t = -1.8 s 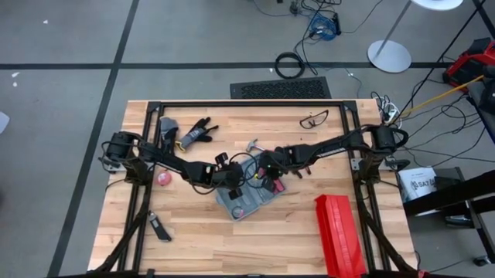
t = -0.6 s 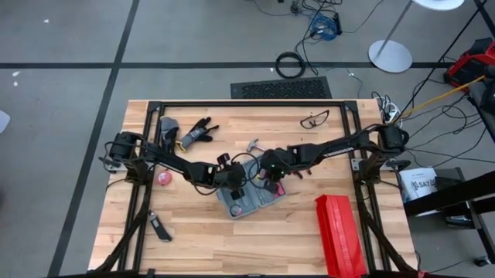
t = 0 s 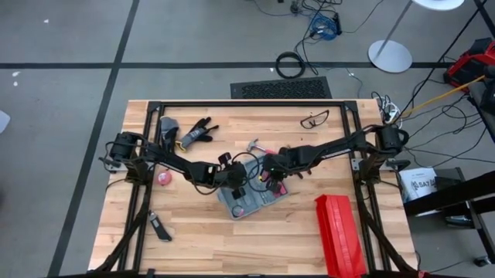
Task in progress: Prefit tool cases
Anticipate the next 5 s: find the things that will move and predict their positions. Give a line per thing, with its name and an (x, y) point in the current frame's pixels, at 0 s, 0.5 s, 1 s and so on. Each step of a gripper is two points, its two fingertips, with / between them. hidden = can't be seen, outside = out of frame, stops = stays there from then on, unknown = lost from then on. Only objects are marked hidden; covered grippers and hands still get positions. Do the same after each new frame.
grey plastic tool case: (252, 187) (252, 187) (252, 187) (250, 188) (247, 188) (244, 189) (242, 191) (243, 191) (246, 192) (249, 192) (252, 192)
pink-handled screwdriver: (274, 175) (274, 175) (273, 176) (271, 176) (268, 176) (265, 177) (263, 178) hidden hidden hidden hidden
pink bit holder: (279, 192) (279, 192) (278, 192) (276, 192) (272, 194) (269, 195) (267, 197) hidden hidden hidden hidden
black tape roll with pink centre: (237, 211) (237, 211) (237, 211) (235, 212) (231, 212) (229, 215) (228, 217) (235, 219) (248, 220) (256, 220) (263, 219)
robot's left gripper: (243, 173)/(245, 177) (245, 171)/(246, 175) (257, 177)/(258, 181) (256, 180)/(257, 183) (255, 180)/(257, 184) (256, 181)/(257, 184) (241, 173)/(242, 177) (242, 175)/(243, 179) (242, 178)/(243, 181) (245, 181)/(245, 182) (246, 185)/(246, 185)
robot's right gripper: (271, 174)/(271, 174) (270, 177)/(270, 177) (269, 176)/(269, 176) (269, 178)/(269, 178) (263, 178)/(263, 178) (258, 178)/(258, 178) (258, 182)/(258, 182) (255, 182)/(255, 182) (257, 175)/(257, 175) stops

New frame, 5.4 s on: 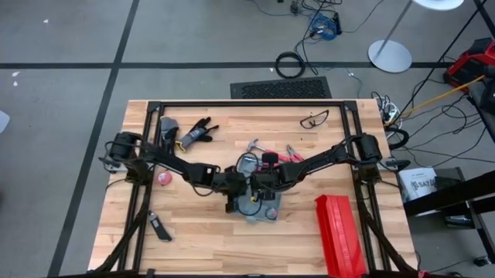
grey plastic tool case: (258, 190) (261, 188) (262, 185) (262, 184) (262, 184) (262, 184) (261, 184) (261, 183) (260, 183) (256, 188) (250, 198)
pink-handled screwdriver: (262, 164) (261, 162) (261, 159) (260, 158) (258, 158) (256, 158) (254, 159) (253, 160) (252, 161) (250, 163) (250, 167)
black tape roll with pink centre: (271, 213) (281, 208) (282, 205) (282, 203) (282, 202) (283, 200) (284, 199) (284, 197) (284, 195) (278, 202) (269, 219)
robot's left gripper: (245, 195)/(245, 195) (248, 197)/(248, 197) (248, 196)/(248, 196) (247, 196)/(247, 196) (248, 199)/(248, 199) (248, 199)/(248, 199) (248, 199)/(248, 199) (248, 199)/(248, 199) (248, 198)/(248, 198) (247, 201)/(247, 201) (239, 211)/(239, 211)
robot's right gripper: (261, 175)/(261, 175) (261, 171)/(261, 171) (260, 165)/(260, 165) (260, 162)/(260, 162) (258, 153)/(258, 153) (258, 168)/(258, 168) (256, 160)/(256, 160) (256, 161)/(256, 161) (251, 157)/(251, 157) (259, 152)/(259, 152) (261, 160)/(261, 160)

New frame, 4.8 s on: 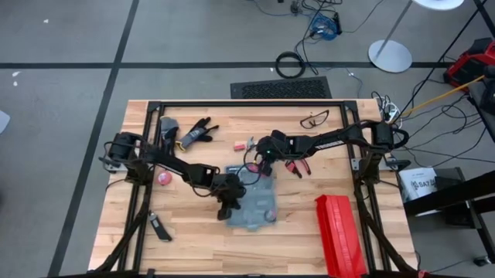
grey plastic tool case: (251, 196) (248, 201) (247, 205) (249, 205) (251, 205) (252, 205) (252, 205) (254, 203) (257, 201) (260, 200) (261, 200)
pink-handled screwdriver: (250, 167) hidden hidden hidden (259, 162) (258, 158) stops
black tape roll with pink centre: (270, 215) (267, 223) (266, 228) (268, 227) (271, 226) (271, 226) (271, 226) (274, 223) (280, 216) (286, 207) (289, 204)
robot's left gripper: (237, 211)/(237, 211) (241, 196)/(241, 196) (242, 195)/(242, 195) (242, 195)/(242, 195) (242, 195)/(242, 195) (242, 196)/(242, 196) (242, 194)/(242, 194) (242, 194)/(242, 194) (242, 195)/(242, 195) (244, 200)/(244, 200) (244, 200)/(244, 200)
robot's right gripper: (261, 154)/(261, 154) (255, 169)/(255, 169) (250, 177)/(250, 177) (252, 181)/(252, 181) (253, 169)/(253, 169) (256, 174)/(256, 174) (266, 186)/(266, 186) (268, 184)/(268, 184) (266, 182)/(266, 182) (261, 175)/(261, 175) (255, 173)/(255, 173)

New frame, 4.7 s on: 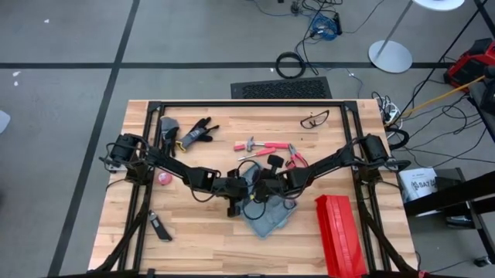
black tape roll with pink centre: (289, 203) (289, 204) (288, 206) (288, 211) (288, 215) (284, 220) (281, 225) (282, 223) (285, 219) stops
robot's right gripper: (257, 173)/(257, 173) (259, 175)/(259, 175) (263, 181)/(263, 181) (262, 181)/(262, 181) (264, 179)/(264, 179) (265, 189)/(265, 189) (274, 192)/(274, 192) (269, 186)/(269, 186) (271, 193)/(270, 187) (272, 186)/(271, 177) (271, 188)/(270, 179)

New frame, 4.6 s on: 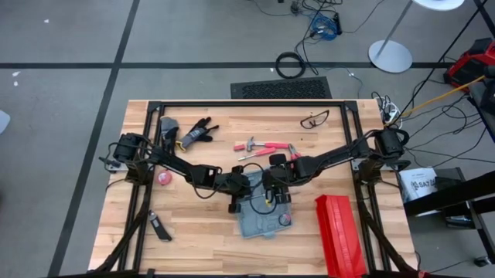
grey plastic tool case: (261, 203) (261, 203) (261, 203) (261, 203) (261, 203) (261, 203) (261, 203) (258, 199) (253, 194) stops
black tape roll with pink centre: (285, 219) (285, 219) (285, 219) (285, 219) (285, 219) (285, 219) (285, 219) (278, 219) (270, 218) stops
robot's left gripper: (249, 195)/(249, 195) (249, 195)/(249, 195) (249, 196)/(249, 196) (249, 196)/(249, 196) (249, 196)/(249, 196) (252, 192)/(252, 192) (233, 208)/(233, 208) (235, 184)/(235, 184) (228, 178)/(228, 178) (224, 189)/(224, 189) (242, 191)/(242, 191)
robot's right gripper: (272, 185)/(270, 176) (271, 188)/(269, 179) (270, 186)/(270, 184) (279, 173)/(279, 171) (283, 164)/(286, 155) (285, 176)/(287, 169) (295, 204)/(295, 204) (279, 208)/(279, 208) (273, 205)/(273, 205) (272, 205)/(272, 204) (270, 218)/(269, 211)

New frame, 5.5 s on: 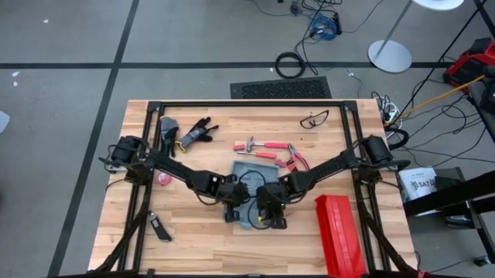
grey plastic tool case: (254, 194) (255, 194) (256, 193) (257, 193) (257, 193) (254, 194) (251, 196) (248, 198) (248, 198) (250, 204) (252, 204)
robot's left gripper: (243, 203)/(243, 203) (244, 201)/(244, 201) (243, 201)/(243, 201) (243, 202)/(243, 202) (244, 202)/(244, 202) (242, 203)/(242, 203) (236, 206)/(236, 206) (232, 201)/(232, 201) (237, 198)/(237, 198) (241, 197)/(241, 197) (243, 194)/(243, 194)
robot's right gripper: (268, 219)/(267, 214) (265, 213)/(265, 213) (267, 210)/(267, 210) (269, 215)/(269, 209) (268, 216)/(268, 216) (281, 190)/(281, 189) (288, 176)/(289, 169) (268, 185)/(268, 182) (259, 190)/(259, 187) (259, 202)/(259, 202) (255, 203)/(255, 203)

